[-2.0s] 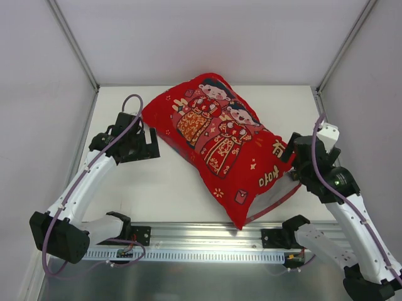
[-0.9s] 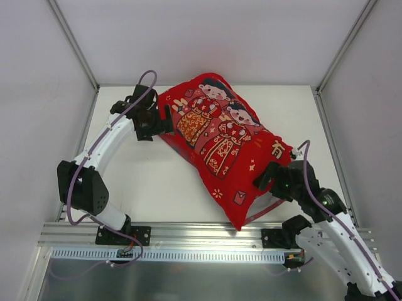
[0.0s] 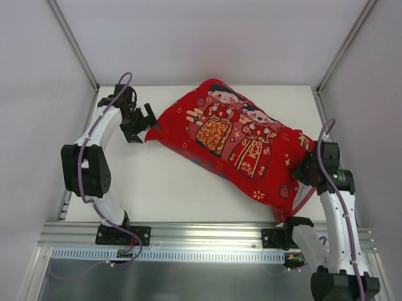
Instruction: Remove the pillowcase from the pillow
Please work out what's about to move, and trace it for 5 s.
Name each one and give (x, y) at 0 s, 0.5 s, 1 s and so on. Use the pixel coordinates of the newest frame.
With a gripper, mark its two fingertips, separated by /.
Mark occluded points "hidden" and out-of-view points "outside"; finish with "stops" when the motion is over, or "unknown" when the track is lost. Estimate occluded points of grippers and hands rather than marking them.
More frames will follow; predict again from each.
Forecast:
red printed pillowcase: (236, 142) (236, 142) (235, 142) (218, 142) (207, 143) (204, 141) (193, 139) (181, 142) (182, 143) (181, 143) (163, 140)
white pillow: (232, 138) (232, 138) (232, 138) (217, 139) hidden hidden hidden (180, 142) (183, 143) (183, 143) (163, 136)
robot's left gripper: (143, 141)/(161, 130) (148, 144)/(164, 132) (160, 136)/(161, 136) (127, 134)/(128, 133) (123, 140)/(123, 139) (123, 142)/(123, 141) (114, 128)/(115, 127) (103, 131)/(103, 130) (97, 140)/(109, 124) (126, 132)/(144, 122) (140, 135)/(163, 131)
robot's right gripper: (295, 175)/(295, 175) (293, 172)/(293, 172) (291, 173)/(291, 173) (270, 166)/(289, 173) (257, 184)/(275, 185) (252, 205)/(258, 205) (241, 172)/(241, 172) (186, 185)/(204, 174) (244, 175)/(266, 173) (226, 164)/(236, 165) (206, 151)/(223, 150)

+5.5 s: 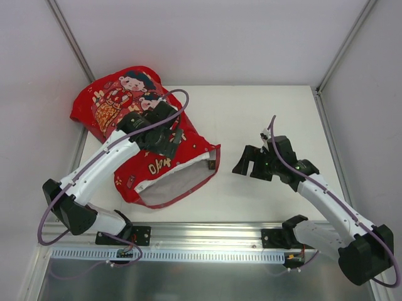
red printed pillowcase: (146, 136) (146, 135) (152, 130) (153, 133) (154, 134) (155, 134) (155, 134) (154, 133) (153, 132) (148, 131) (175, 137)
white pillow: (143, 130) (144, 130) (152, 129) (152, 130) (153, 130) (155, 130) (155, 130) (155, 130) (155, 130) (151, 129) (189, 138)
robot's left gripper: (144, 145)/(169, 154) (159, 148)/(160, 148) (170, 132)/(171, 132) (178, 141)/(180, 141) (168, 150)/(190, 153) (169, 153)/(192, 158) (186, 150)/(205, 156) (173, 136)/(174, 136) (175, 138)/(176, 138) (174, 140)/(175, 140) (167, 129)/(168, 129)
robot's right gripper: (233, 171)/(250, 175) (221, 176)/(238, 177) (201, 177)/(217, 177) (192, 152)/(208, 157) (196, 143)/(203, 146) (204, 129)/(204, 129) (203, 128)/(203, 128) (216, 137)/(229, 144) (185, 167)/(198, 171) (173, 158)/(173, 158) (220, 161)/(220, 161)

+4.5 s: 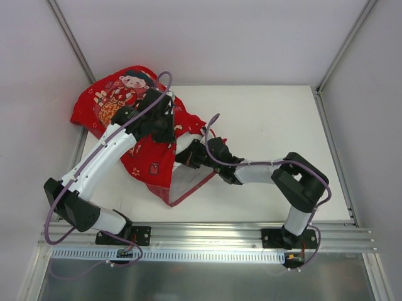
red printed pillowcase: (148, 131) (175, 137) (184, 139) (173, 128) (164, 124) (164, 122) (174, 123) (177, 125) (177, 126) stops
white pillow: (151, 129) (189, 138) (199, 141) (191, 129) (190, 126) (195, 123) (204, 137) (204, 142) (203, 145) (199, 148) (195, 153)
robot's left gripper: (174, 140)/(175, 140) (167, 129)/(168, 129) (169, 135)/(188, 132) (170, 151)/(193, 150) (181, 176)/(190, 176) (180, 175)/(181, 175) (151, 161)/(167, 156) (163, 125)/(186, 124) (214, 117)/(234, 125) (229, 118)/(230, 118) (206, 122)/(222, 118)
robot's right gripper: (173, 158)/(173, 158) (220, 161)/(220, 161) (232, 163)/(232, 163) (219, 148)/(219, 148) (221, 139)/(221, 139) (228, 128)/(228, 128) (239, 162)/(239, 162) (237, 166)/(237, 166) (235, 167)/(235, 167) (224, 183)/(224, 183) (221, 189)/(221, 189)

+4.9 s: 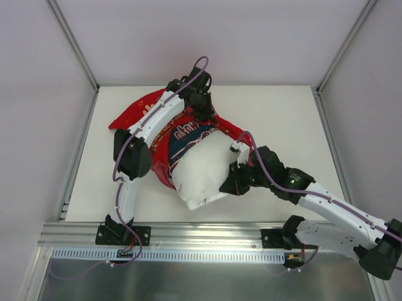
red printed pillowcase: (176, 130) (177, 127) (167, 119) (166, 118) (165, 117) (165, 118) (165, 121) (163, 126) (163, 124) (165, 126) (177, 130)
white pillow: (195, 154) (194, 147) (189, 135) (189, 132) (187, 132) (186, 134) (189, 138) (189, 138) (194, 134) (203, 134) (212, 140)
robot's left gripper: (213, 122)/(214, 122) (185, 119)/(207, 119) (187, 151)/(209, 161) (201, 154)/(203, 155) (184, 153)/(185, 153) (183, 154)/(184, 154) (182, 156)/(183, 156) (177, 151)/(179, 151) (186, 144)/(187, 144) (207, 145)/(208, 145) (199, 126)/(218, 126)
robot's right gripper: (220, 190)/(220, 190) (221, 179)/(221, 179) (213, 156)/(213, 156) (212, 155)/(220, 156) (241, 131)/(258, 131) (230, 138)/(243, 138) (246, 143)/(246, 143) (244, 145)/(244, 145) (230, 121)/(232, 122) (267, 137)/(284, 147) (266, 159)/(283, 168)

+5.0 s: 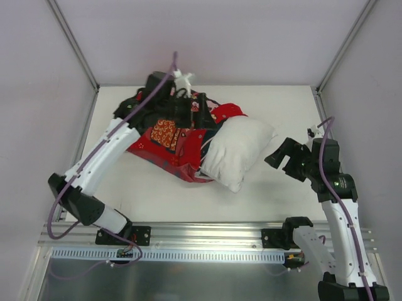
red printed pillowcase: (177, 130) (177, 130) (177, 130) (187, 137) (193, 134) (191, 137) (194, 154) (195, 159) (195, 159) (196, 160) (189, 164)
white pillow: (212, 140) (212, 140) (218, 135) (235, 140) (243, 141) (249, 146) (253, 154) (255, 157) (256, 157) (257, 157) (263, 159)
robot's left gripper: (199, 126)/(218, 126) (162, 141)/(179, 135) (165, 137)/(166, 136) (136, 151)/(156, 142) (145, 157)/(146, 157) (110, 142)/(111, 141) (96, 152)/(98, 149) (125, 130)/(142, 114) (155, 136)/(173, 126) (171, 132)/(172, 132) (117, 122)/(118, 121)
robot's right gripper: (266, 159)/(283, 168) (229, 158)/(246, 163) (245, 146)/(246, 146) (268, 150)/(269, 150) (270, 150)/(271, 150) (286, 153)/(286, 153) (295, 160)/(295, 160) (295, 140)/(312, 155) (281, 130)/(302, 140) (280, 141)/(280, 141) (296, 145)/(297, 146)

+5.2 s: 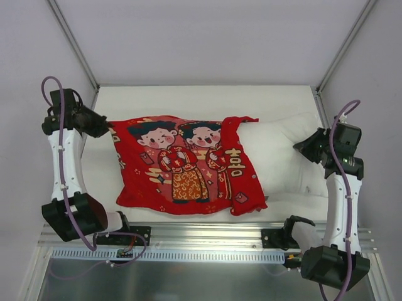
red printed pillowcase: (186, 166) (181, 164) (185, 165) (185, 165) (191, 162) (204, 161) (203, 161) (204, 159) (205, 150) (192, 151) (167, 148)
white pillow: (266, 159) (270, 164) (271, 164) (271, 164) (274, 159) (281, 156) (281, 156) (281, 157) (281, 160) (284, 166) (298, 166)
robot's left gripper: (111, 126)/(112, 125) (107, 123)/(107, 122) (126, 144)/(145, 132) (143, 196)/(161, 189) (142, 176)/(143, 176) (135, 157)/(137, 157) (160, 193)/(182, 198) (178, 193)/(183, 196) (153, 160)/(153, 160) (123, 129)/(123, 129) (86, 120)/(86, 119)
robot's right gripper: (297, 146)/(297, 146) (304, 154)/(304, 154) (298, 134)/(318, 147) (255, 158)/(272, 161) (272, 144)/(272, 144) (282, 144)/(282, 144) (280, 143)/(280, 143) (279, 144)/(279, 144) (288, 145)/(288, 145) (296, 148)/(296, 148) (315, 146)/(315, 146)

